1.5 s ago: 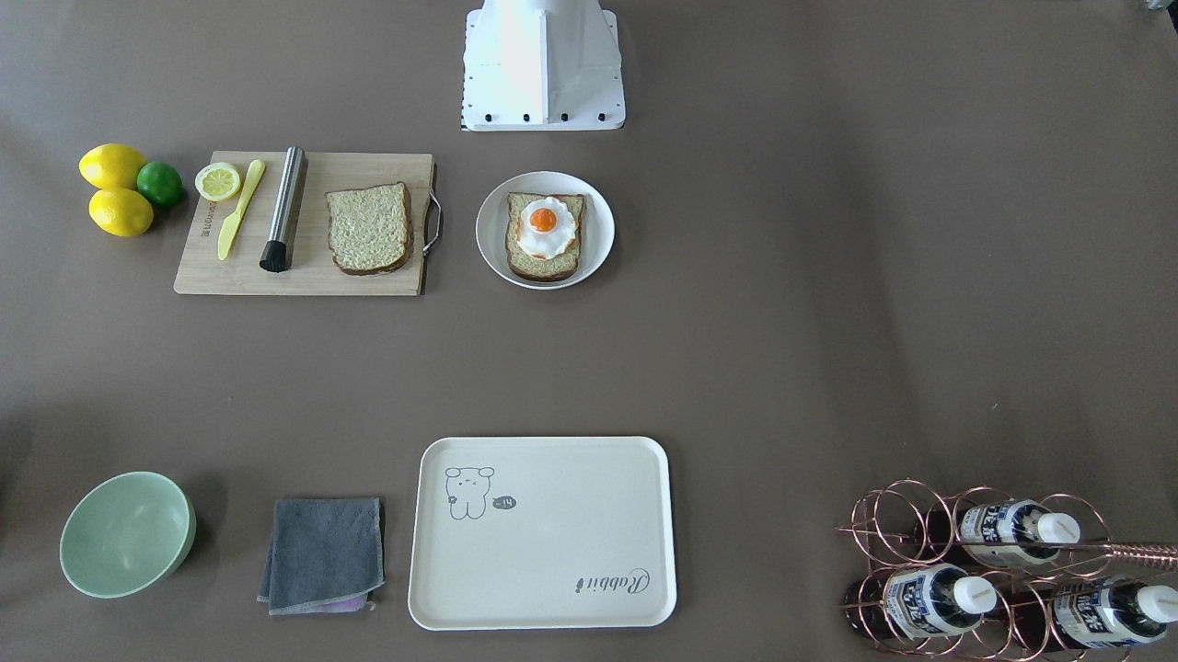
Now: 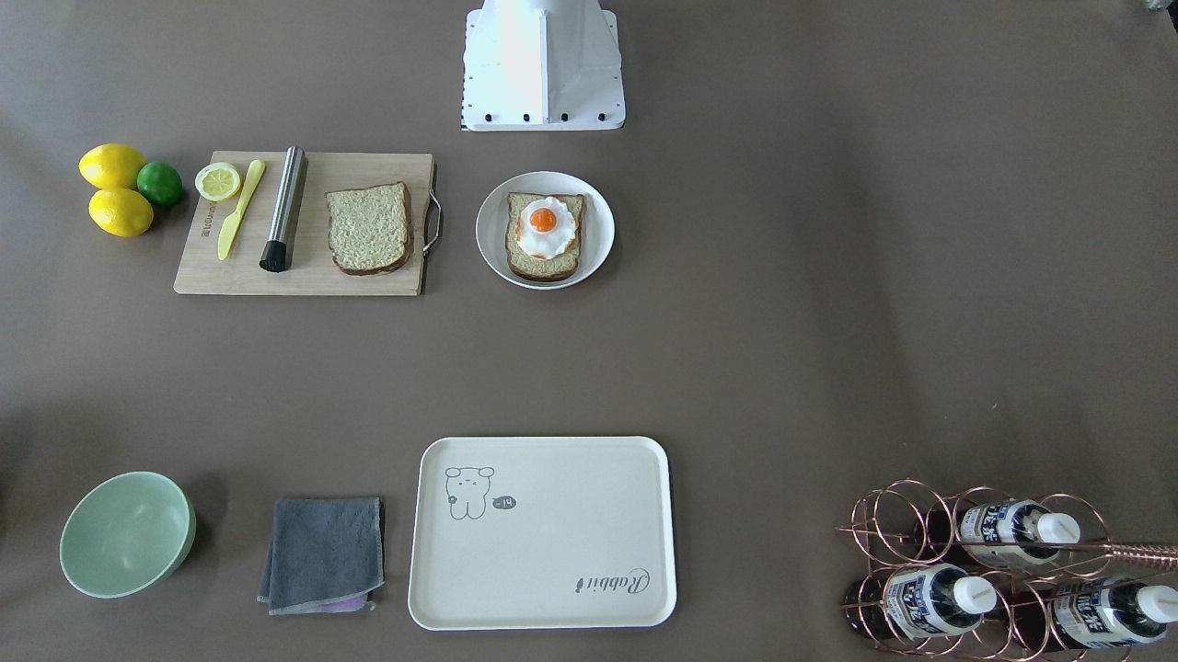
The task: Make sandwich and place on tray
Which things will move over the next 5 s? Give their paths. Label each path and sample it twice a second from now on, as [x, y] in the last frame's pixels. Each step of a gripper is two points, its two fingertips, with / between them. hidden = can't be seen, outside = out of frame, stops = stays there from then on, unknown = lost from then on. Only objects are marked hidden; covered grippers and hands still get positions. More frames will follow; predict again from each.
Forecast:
robot's left gripper: outside outside outside outside outside/[1132, 309] [1028, 297]/[957, 278] [871, 282]/[804, 267] [811, 276]/[745, 261] [796, 276]/[730, 261] stops
robot's right gripper: outside outside outside outside outside [5, 241]/outside [156, 249]/[89, 254] [290, 245]/[227, 252] [348, 235]/[286, 245] [366, 231]/[312, 240] [361, 232]/[316, 241]

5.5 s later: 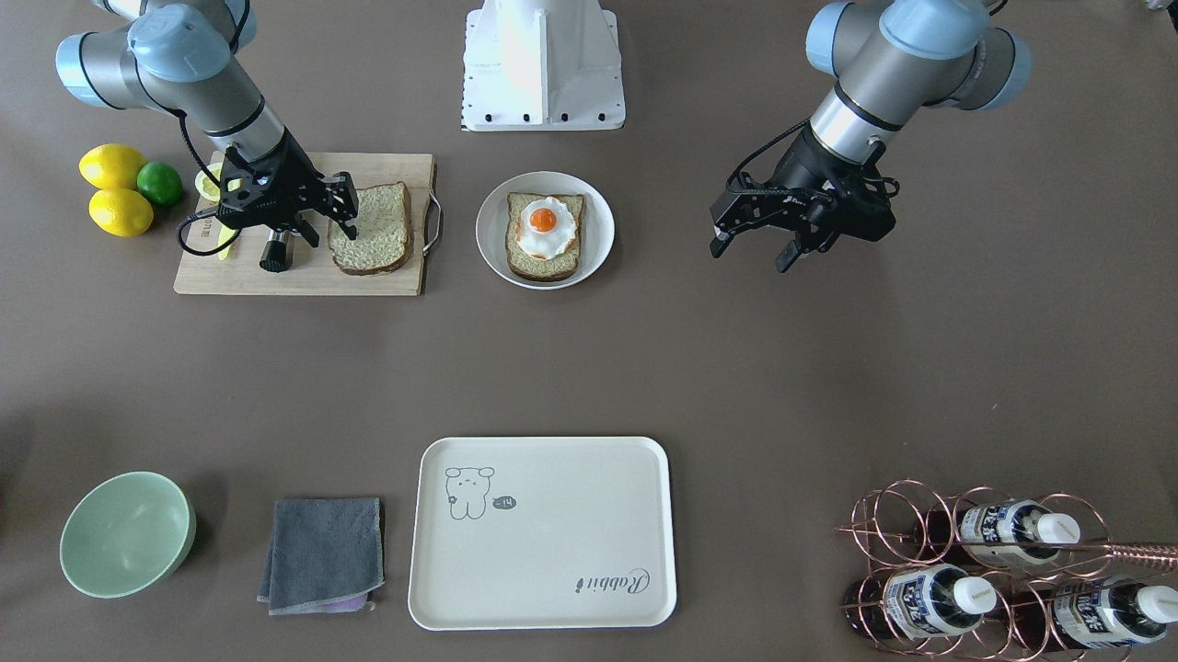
plain bread slice: [368, 228] [370, 228] [374, 228] [391, 224] [409, 220] [434, 215] [500, 202] [549, 190] [550, 200] [550, 209] [548, 214]
robot's right gripper: [359, 235]/[316, 243] [352, 240]/[330, 244] [352, 242]/[334, 244] [349, 239]/[347, 239] [351, 226]/[349, 227] [404, 221]/[402, 222] [485, 199]/[483, 199] [527, 191]/[525, 191] [527, 201]/[526, 201] [521, 214]/[519, 214] [520, 217]/[518, 217]

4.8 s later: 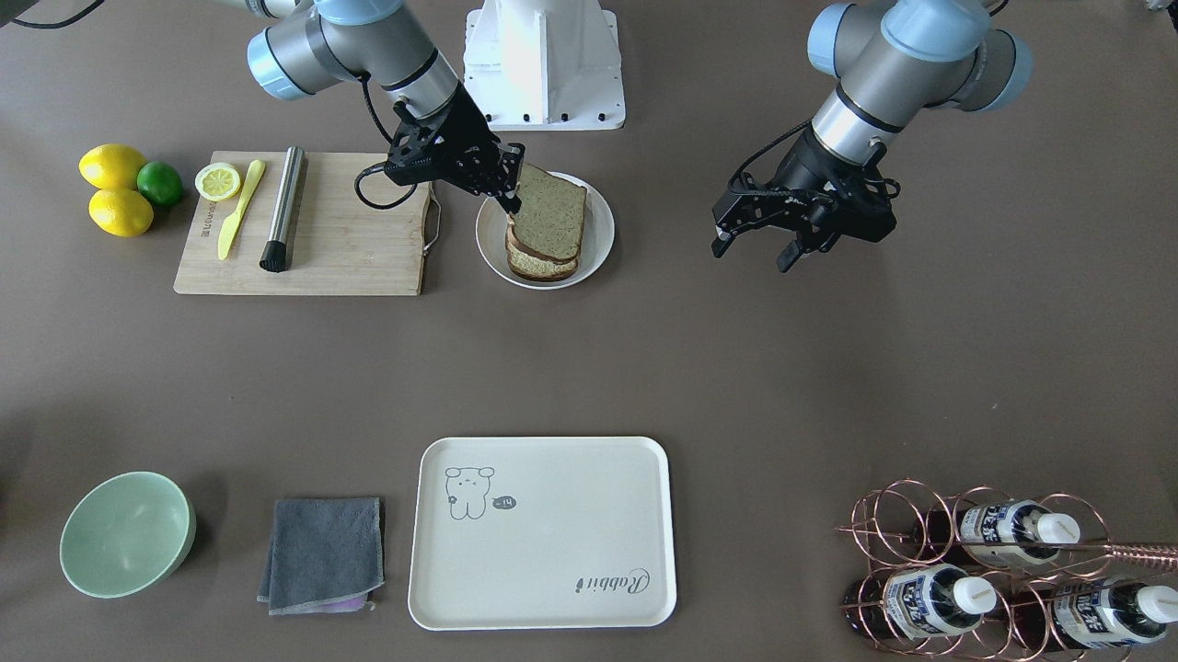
robot's left gripper: [793, 281]/[727, 266] [793, 281]/[727, 266] [792, 280]/[726, 265] [792, 280]/[727, 265] [791, 279]/[725, 264] [754, 264]/[691, 252] [698, 229]/[639, 218] [666, 212]/[608, 202] [661, 218]/[606, 208] [663, 243]/[612, 234] [645, 249]/[601, 240]
robot's right gripper: [521, 215]/[519, 216] [516, 225]/[514, 225] [516, 225]/[514, 225] [520, 225]/[505, 227] [527, 222]/[472, 231] [451, 257]/[389, 255] [301, 267]/[232, 264] [124, 259]/[47, 265] outside outside outside

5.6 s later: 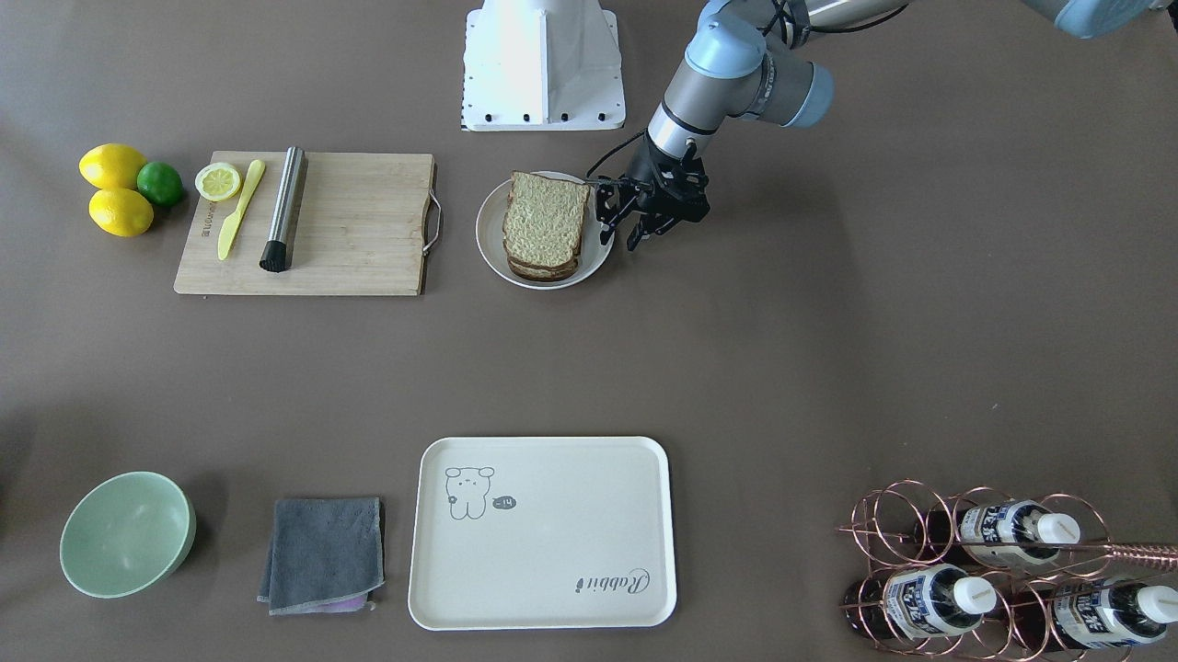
plain bread slice: [547, 221] [547, 221] [547, 221] [547, 221] [547, 222] [551, 262] [555, 304] [559, 345] [543, 418] [527, 491] [527, 517]
round white plate: [545, 230] [545, 230] [545, 230] [545, 231] [545, 232] [550, 270] [556, 310] [561, 351] [547, 421] [534, 491] [533, 516]
bread slice with fried egg: [545, 235] [545, 235] [545, 235] [545, 236] [545, 237] [550, 277] [556, 317] [561, 358] [547, 428] [534, 498] [533, 522]
robot's left gripper: [638, 250]/[611, 244] [634, 248]/[609, 242] [630, 245]/[611, 241] [621, 241]/[619, 241] [623, 242]/[622, 242] [638, 261]/[636, 261] [645, 310]/[644, 310] [642, 397]/[640, 397] [619, 467]/[617, 467] [614, 526]/[611, 527] [617, 541]/[615, 541]

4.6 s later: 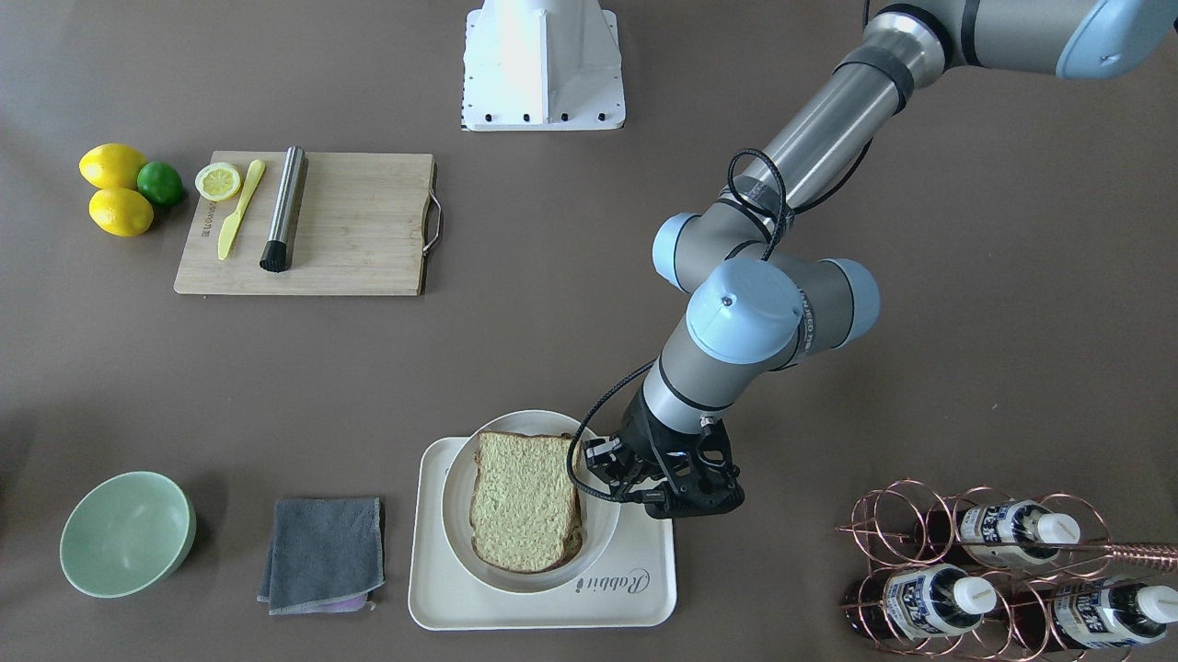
plain bread slice: [525, 500] [527, 520] [527, 531] stops
round white plate: [532, 500] [533, 518] [533, 530] stops
bread slice with fried egg: [532, 508] [533, 525] [533, 535] stops
robot's left gripper: [615, 531]/[613, 531] [616, 540]/[614, 540] [618, 534]/[593, 535] [638, 527]/[567, 530] [667, 494]/[595, 493] [741, 393]/[673, 389] [940, 318]/[871, 304] outside/[1154, 275] outside outside outside

